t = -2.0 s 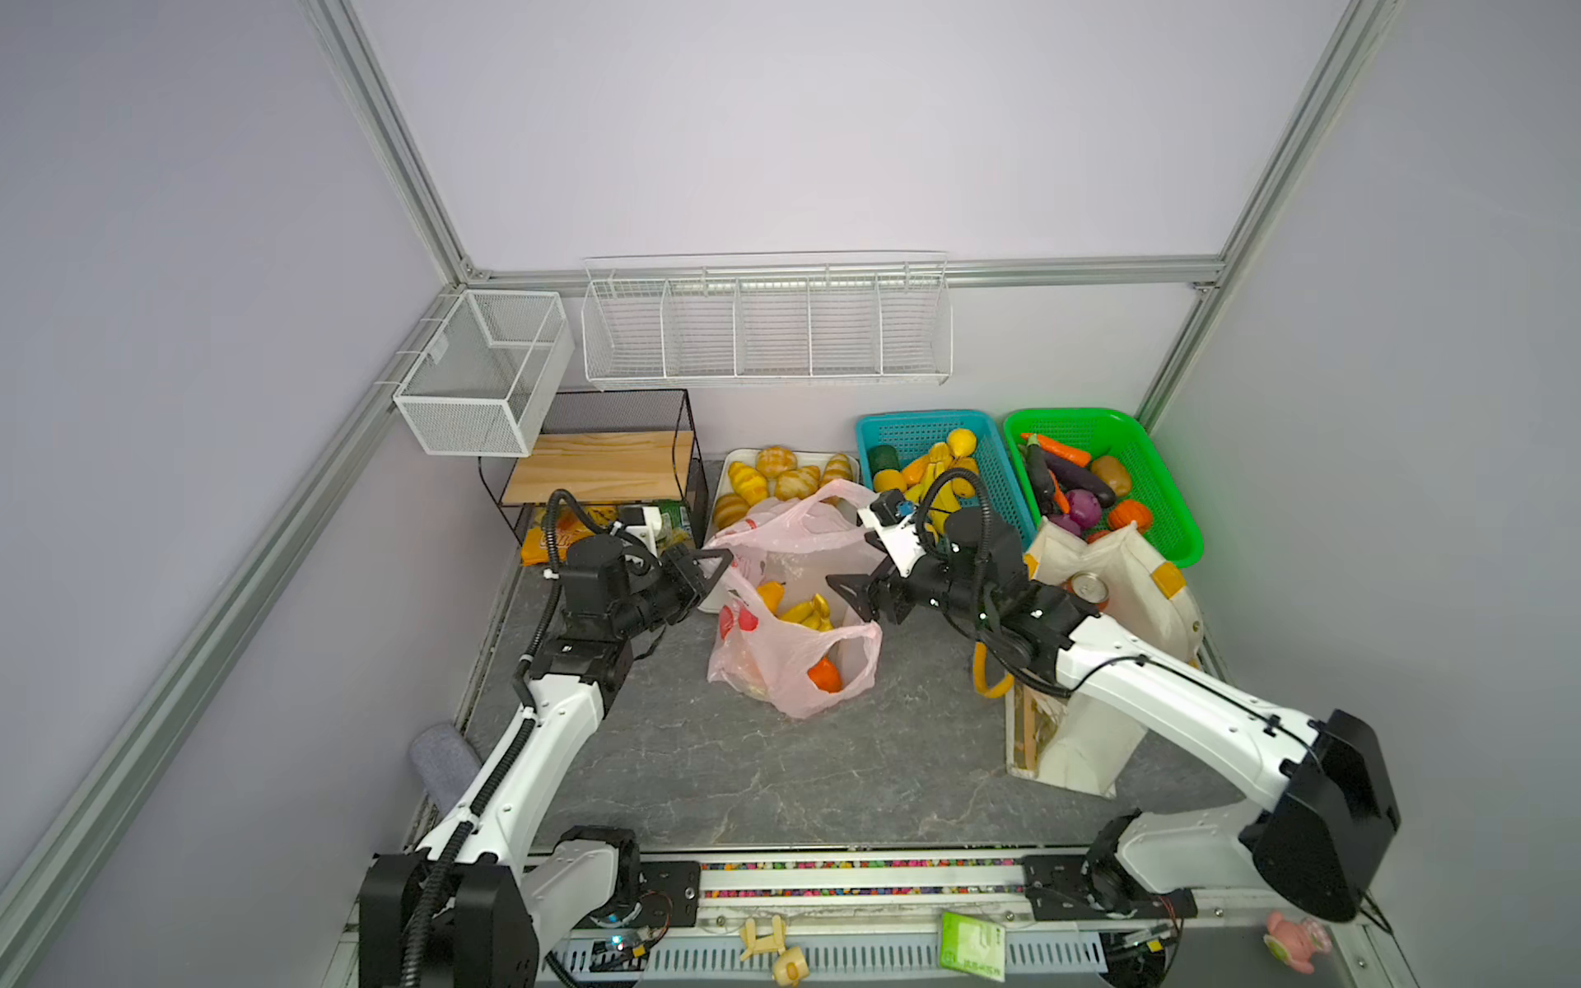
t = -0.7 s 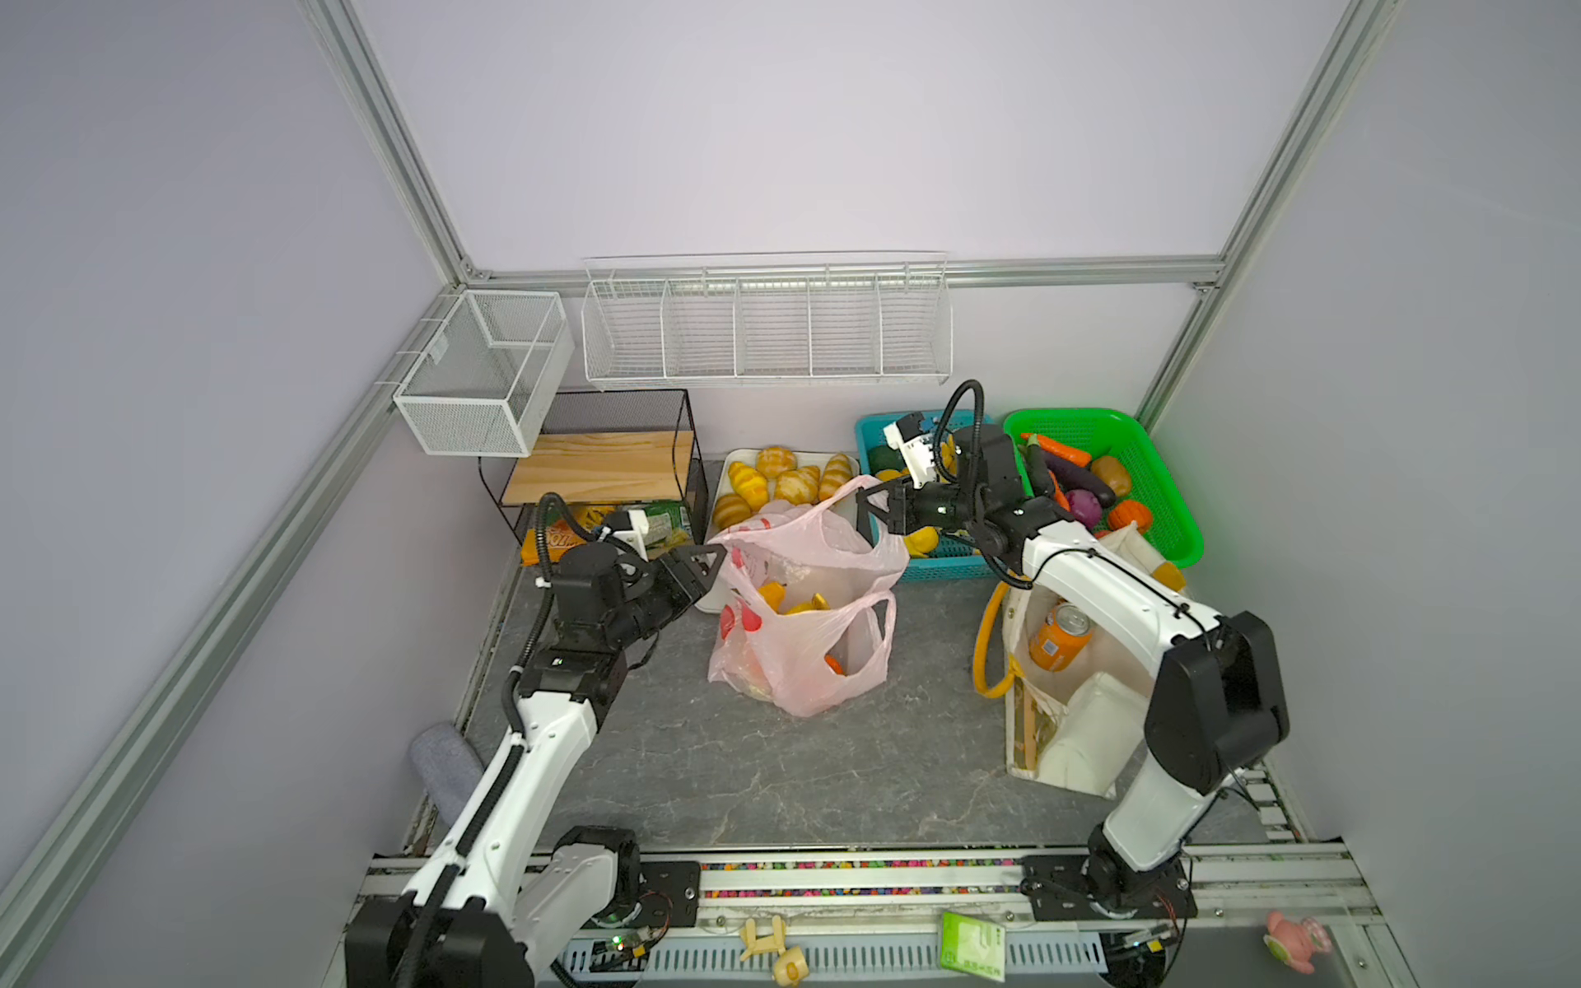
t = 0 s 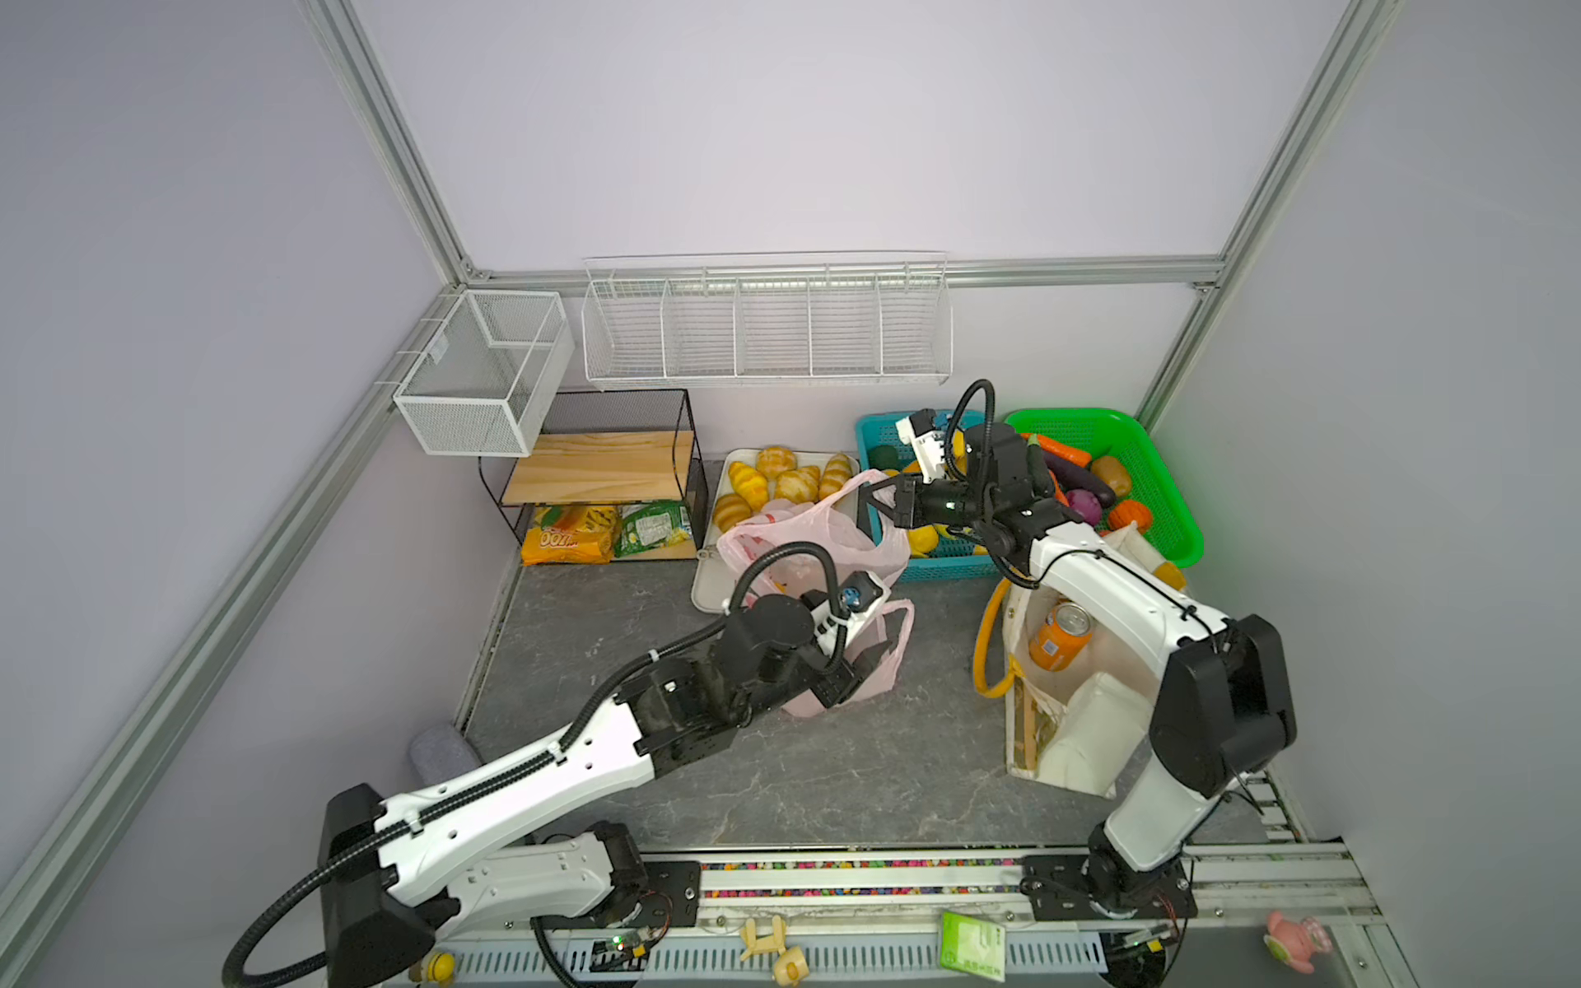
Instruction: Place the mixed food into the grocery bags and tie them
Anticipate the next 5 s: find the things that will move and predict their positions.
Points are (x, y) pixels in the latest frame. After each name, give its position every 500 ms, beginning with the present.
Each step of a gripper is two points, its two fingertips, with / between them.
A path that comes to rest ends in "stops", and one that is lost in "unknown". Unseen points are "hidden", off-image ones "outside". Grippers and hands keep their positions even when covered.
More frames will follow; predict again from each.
pink plastic grocery bag: (810, 600) (813, 595) (816, 599) (868, 616) (863, 618) (857, 621) (853, 622) (857, 619) (869, 601) (872, 593) (851, 595)
left gripper: (887, 640)/(882, 652) (905, 601)/(900, 617) (784, 524)/(785, 536) (740, 484)/(742, 494) (770, 482)/(770, 493) (801, 480)/(799, 492) (825, 473)/(822, 486) (831, 466)/(829, 479) (826, 463)/(825, 472) stops
right gripper: (862, 487)/(865, 496) (868, 487)/(870, 496) (927, 484)/(924, 494) (987, 483)/(980, 493) (970, 492)/(965, 502) (953, 500)/(950, 510) (943, 498)/(941, 508) (949, 494)/(946, 504) (976, 500)/(970, 508) (962, 499)/(959, 511) (894, 524)/(898, 537)

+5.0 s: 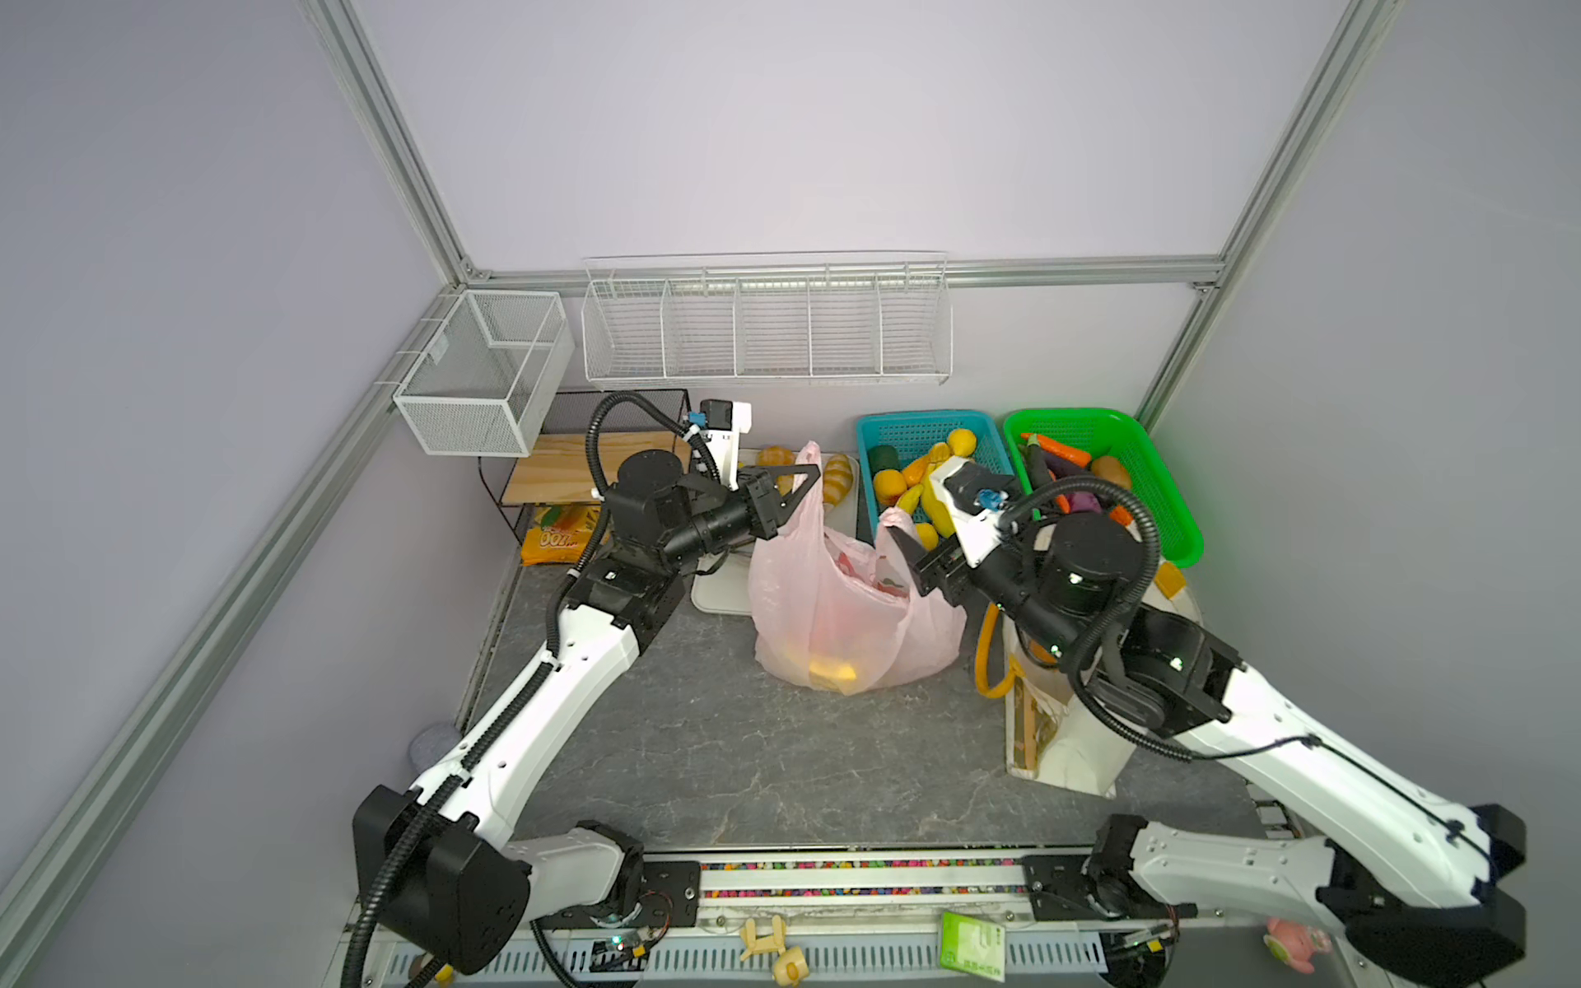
pink plastic grocery bag: (850, 595) (846, 599) (841, 604) (837, 608) (835, 607) (832, 593) stops
left gripper: (818, 467)/(818, 474) (812, 471)/(812, 478) (806, 475)/(806, 483) (800, 479)/(800, 487) (800, 479)/(800, 486) (795, 472)/(795, 480) (795, 479)/(795, 486) (785, 477)/(785, 485) (781, 477)/(781, 484) (766, 485)/(769, 493) (810, 451)/(859, 468)
right gripper: (889, 526)/(894, 538) (909, 511)/(894, 540) (928, 496)/(894, 542) (936, 484)/(886, 546) (798, 523)/(764, 574) (765, 544)/(743, 551) (790, 555)/(777, 561) (861, 549)/(828, 564) (909, 568)/(877, 602) (914, 580)/(897, 606) (904, 576)/(892, 583)

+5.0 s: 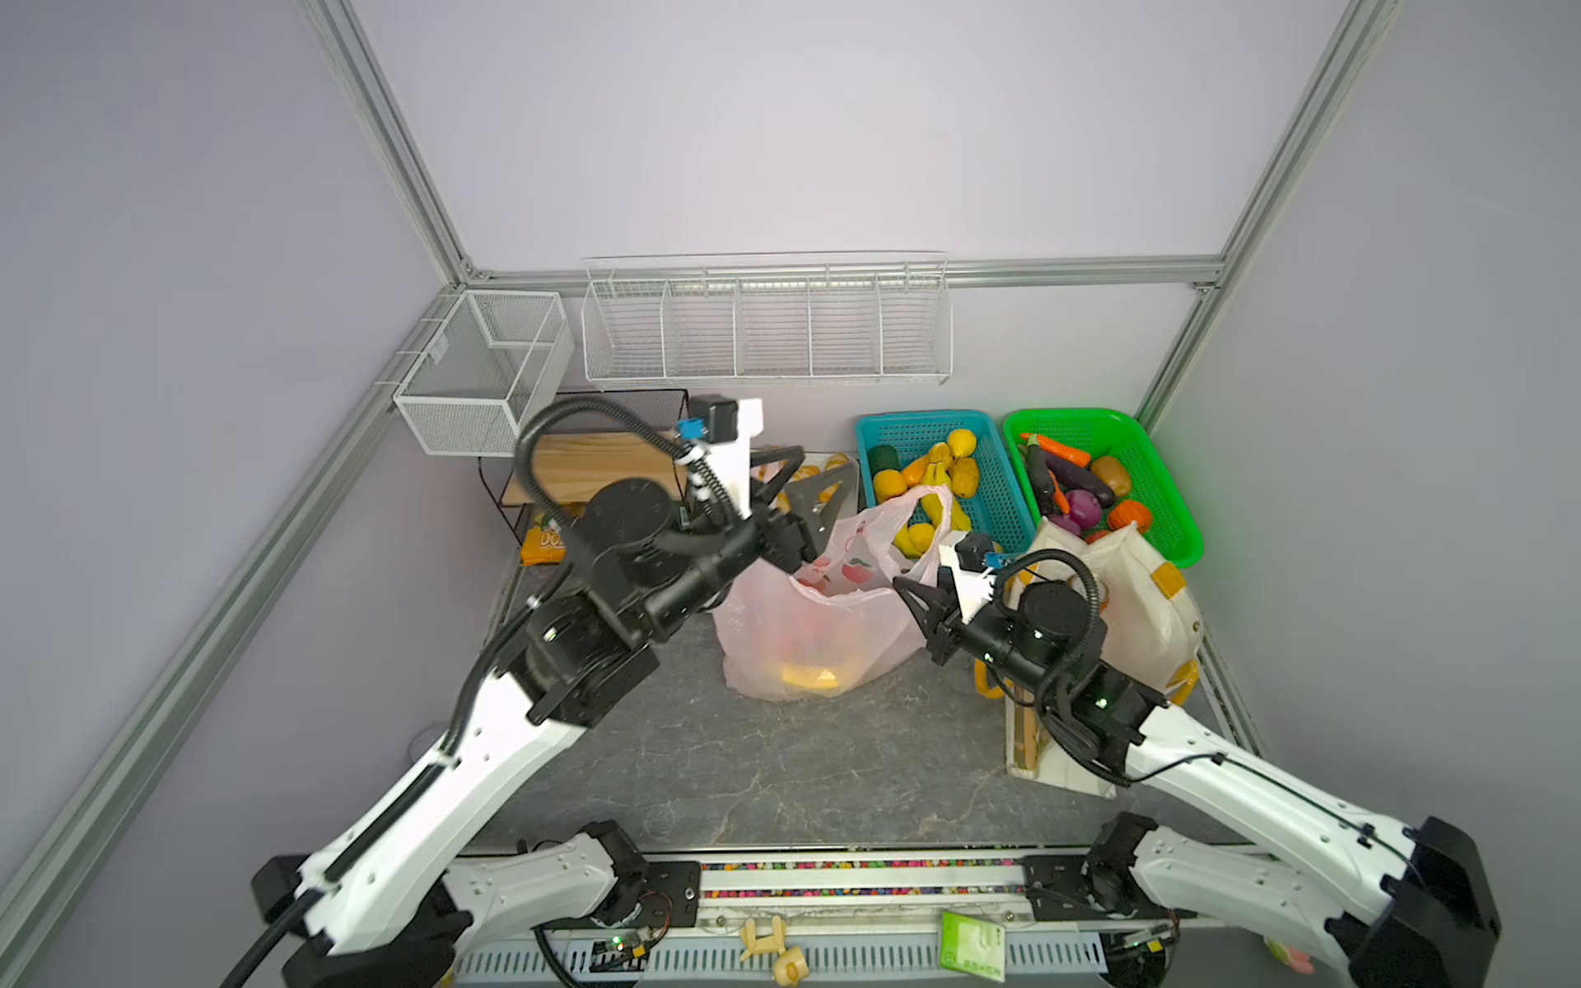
left gripper: (803, 450)/(855, 467) (908, 473)/(923, 490) (963, 487)/(957, 503) (945, 489)/(942, 499) (932, 489)/(931, 496) (911, 482)/(909, 490) (898, 477)/(897, 485) (889, 469)/(889, 477) stops
right gripper: (904, 576)/(892, 583) (907, 576)/(895, 583) (913, 576)/(900, 582) (923, 578)/(909, 578) (905, 553)/(885, 549) (904, 532)/(892, 527) (895, 534)/(884, 529) (888, 533)/(870, 531) (903, 525)/(867, 545) (897, 487)/(880, 531) (892, 492)/(882, 536)

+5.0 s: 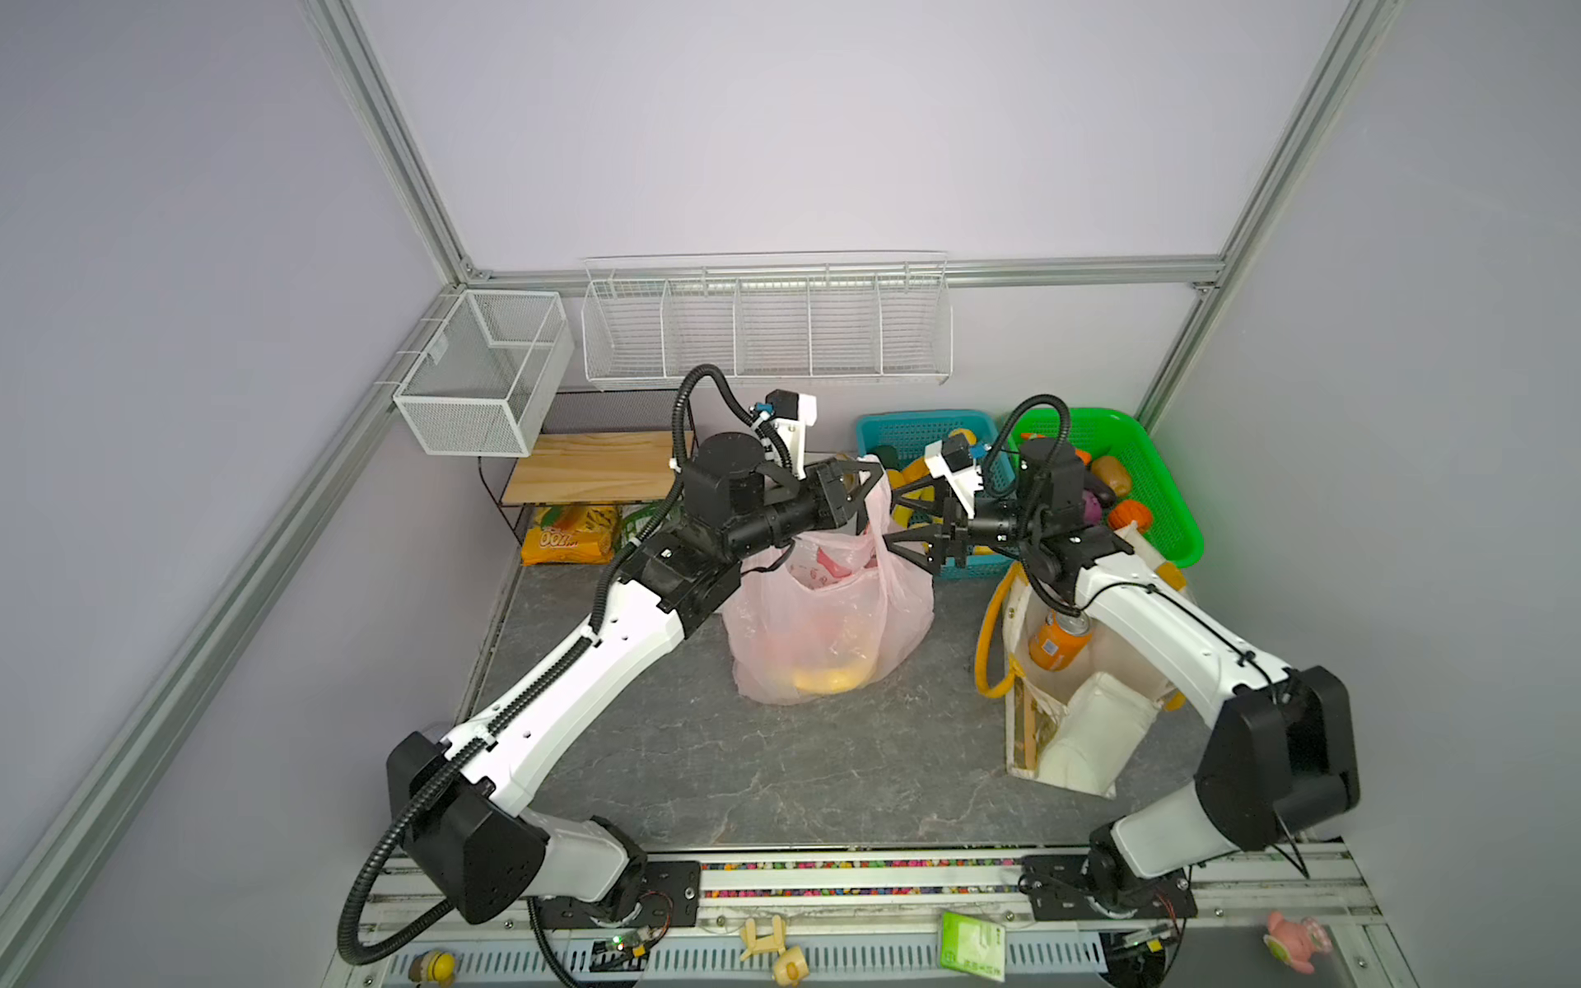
left gripper: (882, 464)/(882, 472) (882, 463)/(883, 470) (879, 461)/(887, 469) (857, 469)/(883, 481) (773, 514)/(821, 531) (783, 515)/(815, 528) (792, 516)/(808, 526) (808, 519)/(810, 527) (845, 534)/(847, 541) (855, 523)/(856, 532) (858, 519)/(858, 529)

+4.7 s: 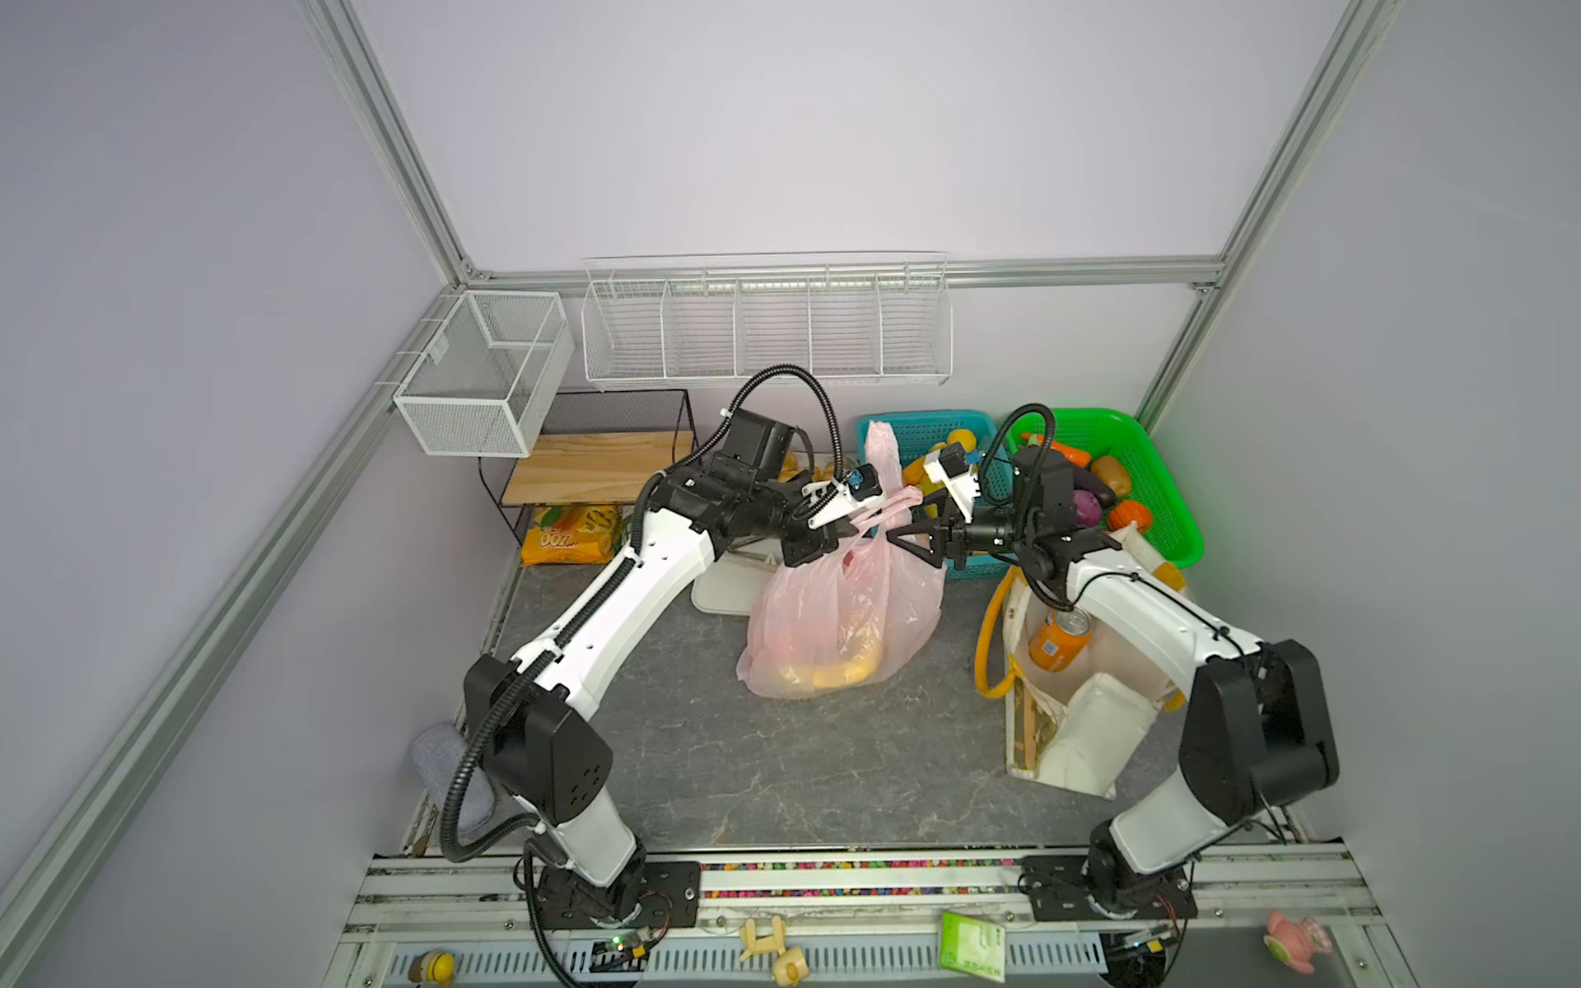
left gripper: (860, 519)/(860, 529) (858, 519)/(858, 529) (857, 519)/(857, 529) (855, 519)/(855, 529) (854, 515)/(856, 526) (849, 487)/(863, 508) (855, 442)/(882, 479) (860, 511)/(860, 521) (884, 541)/(887, 551) (872, 543)/(874, 551) (865, 551)/(867, 561)
right gripper: (904, 501)/(884, 536) (900, 491)/(880, 530) (887, 486)/(868, 524) (871, 503)/(860, 525) (863, 514)/(860, 521) (868, 514)/(865, 521) stops

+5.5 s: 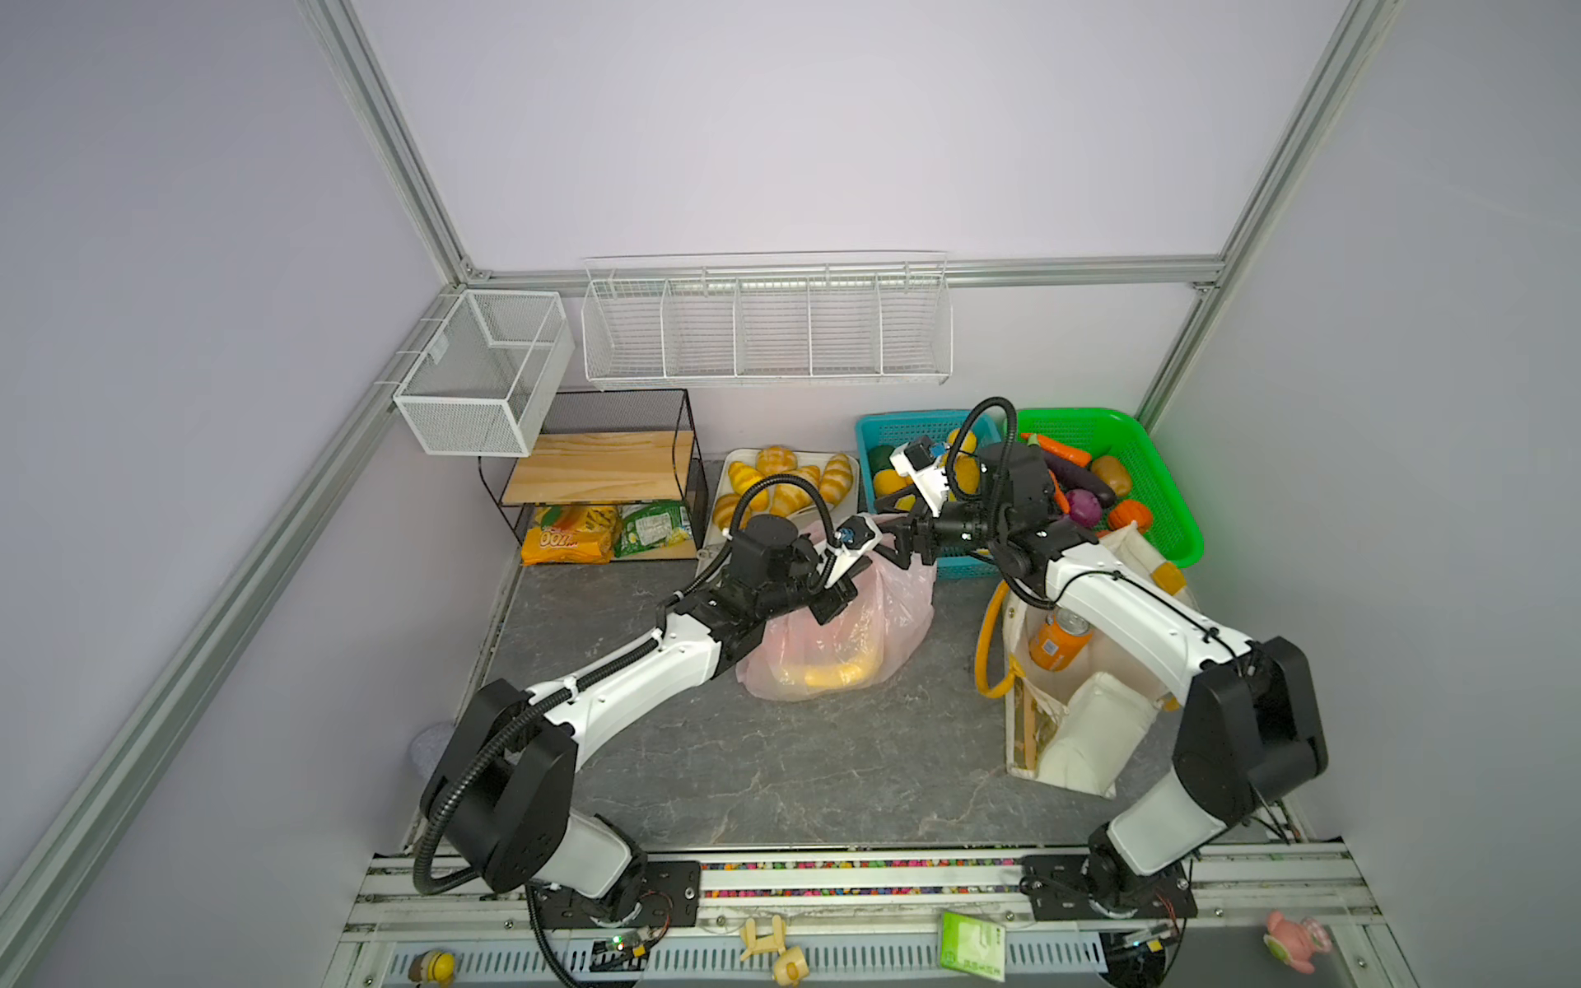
left gripper: (867, 553)/(870, 563) (847, 536)/(862, 559) (827, 520)/(854, 554) (831, 520)/(852, 549) (840, 524)/(852, 544) (850, 528)/(852, 539) (852, 530)/(852, 540) (852, 531)/(852, 541) (850, 534)/(851, 544) stops

